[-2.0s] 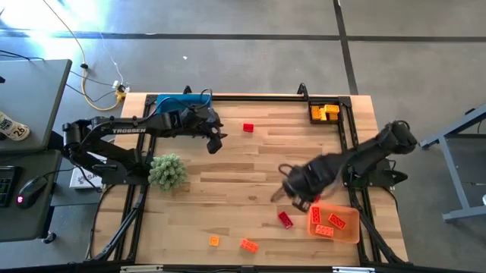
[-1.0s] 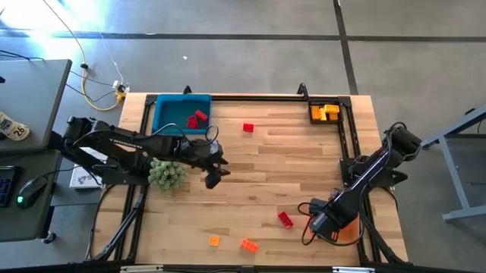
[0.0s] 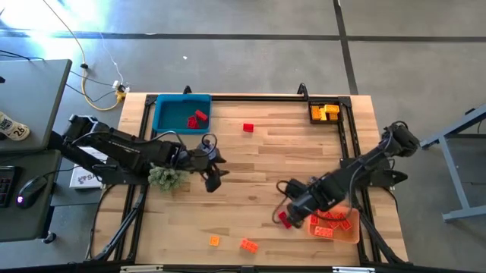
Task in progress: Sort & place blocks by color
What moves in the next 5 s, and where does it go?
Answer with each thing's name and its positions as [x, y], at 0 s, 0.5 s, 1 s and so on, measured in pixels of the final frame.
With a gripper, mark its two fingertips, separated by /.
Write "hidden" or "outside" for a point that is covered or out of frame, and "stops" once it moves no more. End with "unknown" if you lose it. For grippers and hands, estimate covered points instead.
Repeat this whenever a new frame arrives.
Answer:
long red brick: [286, 220] [286, 220] [286, 220] [286, 220] hidden hidden [254, 182] [243, 171] [236, 158] [230, 146] [220, 133]
robot's left gripper: [227, 163]/[229, 173] [226, 149]/[229, 159] [225, 139]/[228, 148] [224, 136]/[228, 145] [224, 136]/[228, 145] [225, 136]/[228, 145] [228, 148]/[229, 157] [230, 158]/[228, 166] [234, 152]/[232, 161] [236, 142]/[235, 147] [232, 126]/[233, 130]
robot's right gripper: [293, 211]/[299, 202] [282, 206]/[290, 200] [281, 219]/[289, 212] [281, 224]/[289, 217] [287, 229]/[294, 224] [285, 225]/[288, 223] [264, 199]/[266, 197] [245, 180]/[247, 178] [236, 166]/[238, 164] [237, 154]/[238, 153] [238, 136]/[240, 132]

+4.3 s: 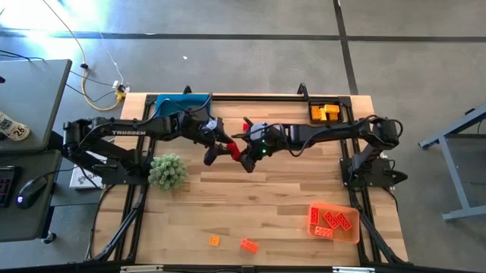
long red brick: [234, 151] [224, 138] [214, 126] [204, 113] [197, 111] [190, 109] hidden hidden hidden hidden hidden
robot's left gripper: [236, 145]/[235, 153] [234, 135]/[234, 138] [221, 116]/[222, 118] [203, 110]/[205, 112] [184, 104]/[188, 107] [181, 104]/[188, 109] [189, 115]/[194, 120] [193, 118]/[197, 124] [195, 121]/[199, 127] stops
robot's right gripper: [236, 159]/[237, 157] [238, 144]/[239, 142] [240, 123]/[245, 118] [246, 110]/[251, 105] [249, 109]/[253, 104] [242, 124]/[246, 120] [233, 166]/[238, 162] [225, 183]/[229, 179] [230, 189]/[235, 182] [242, 224]/[245, 214] [244, 242]/[246, 231]

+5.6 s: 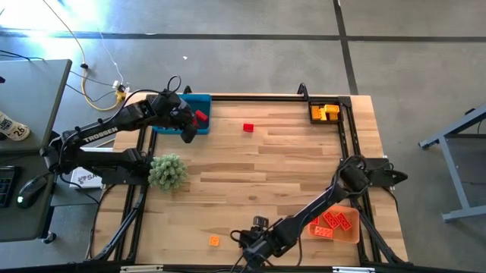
robot's left gripper: [194, 121]/[199, 127] [194, 121]/[199, 127] [195, 121]/[199, 127] [194, 120]/[199, 127] [195, 120]/[199, 127] [195, 120]/[199, 127] [195, 121]/[199, 128] [203, 123]/[207, 130] [213, 139]/[214, 146] [213, 155]/[213, 163] [211, 166]/[212, 173]
robot's right gripper: [247, 253]/[249, 241] [246, 252]/[249, 241] [248, 255]/[251, 244] [250, 250]/[252, 244] [254, 238]/[257, 233] [272, 226]/[276, 221] [281, 225]/[285, 220] [312, 214]/[316, 210] [324, 225]/[328, 221] [327, 228]/[335, 219] [326, 209]/[334, 198]

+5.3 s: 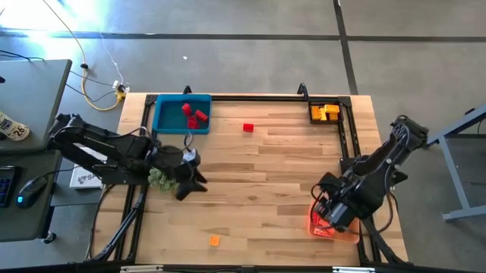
small yellow brick: [214, 241] [214, 241] [214, 241] [214, 241] [214, 241] [214, 241] [214, 241] [214, 241] [214, 241] [221, 230] [232, 214]
robot's left gripper: [208, 182]/[207, 190] [204, 200]/[203, 208] [200, 201]/[200, 211] [207, 212]/[205, 224] [213, 218]/[210, 231] [215, 226]/[212, 240] [215, 234]/[211, 247] [217, 236]/[213, 250] [218, 236]/[215, 248] [220, 235]/[218, 241] [236, 212]/[235, 218]
robot's right gripper: [322, 199]/[331, 190] [316, 193]/[325, 185] [312, 188]/[322, 181] [307, 184]/[317, 178] [303, 184]/[313, 179] [301, 184]/[311, 178] [300, 184]/[310, 179] [299, 185]/[309, 180] [298, 185]/[308, 180] [295, 186]/[305, 182] [279, 184]/[288, 182]

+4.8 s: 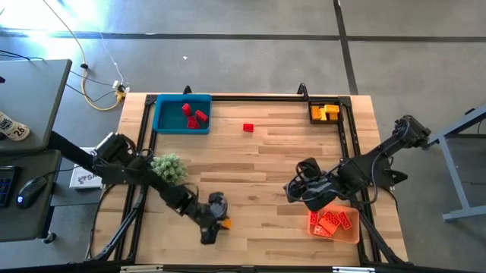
small yellow brick: [226, 223] [239, 200] [253, 177] [257, 164] [257, 157] hidden hidden hidden hidden hidden hidden
robot's left gripper: [229, 223]/[228, 229] [246, 191]/[246, 197] [256, 172]/[257, 180] [259, 161]/[260, 168] [260, 156]/[262, 163] [258, 152]/[260, 160] [255, 139]/[259, 151] [252, 121]/[254, 131] [246, 112]/[248, 122] [251, 110]/[252, 120] [251, 116]/[250, 125]
robot's right gripper: [285, 187]/[294, 184] [269, 179]/[278, 177] [259, 170]/[266, 166] [257, 164]/[264, 160] [256, 160]/[260, 157] [256, 156]/[258, 154] [267, 139]/[270, 137] [287, 116]/[290, 115] [303, 106]/[306, 106] [316, 104]/[320, 104] [317, 110]/[321, 110]

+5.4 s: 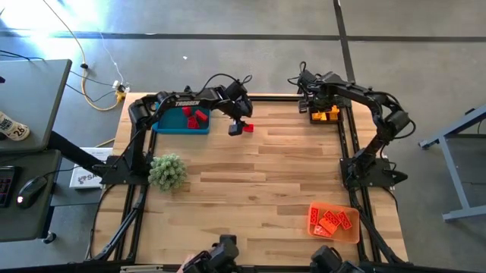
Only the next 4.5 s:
small red brick: [248, 127] [248, 127] [248, 127] [248, 127] [247, 125] [240, 116] [216, 101] [203, 101] hidden [197, 113]
robot's left gripper: [251, 118]/[249, 127] [249, 122]/[247, 130] [250, 122]/[248, 130] [249, 124]/[248, 133] [250, 127]/[249, 132] [243, 122]/[242, 126] [218, 96]/[219, 101] [199, 105]/[201, 109] [197, 102]/[203, 109] [203, 91]/[208, 98]
robot's right gripper: [318, 112]/[321, 112] [316, 110]/[324, 109] [313, 109]/[323, 108] [311, 109]/[321, 108] [311, 109]/[321, 108] [308, 112]/[317, 111] [303, 111]/[312, 110] [298, 115]/[307, 114] [289, 124]/[298, 122] [281, 124]/[290, 122]

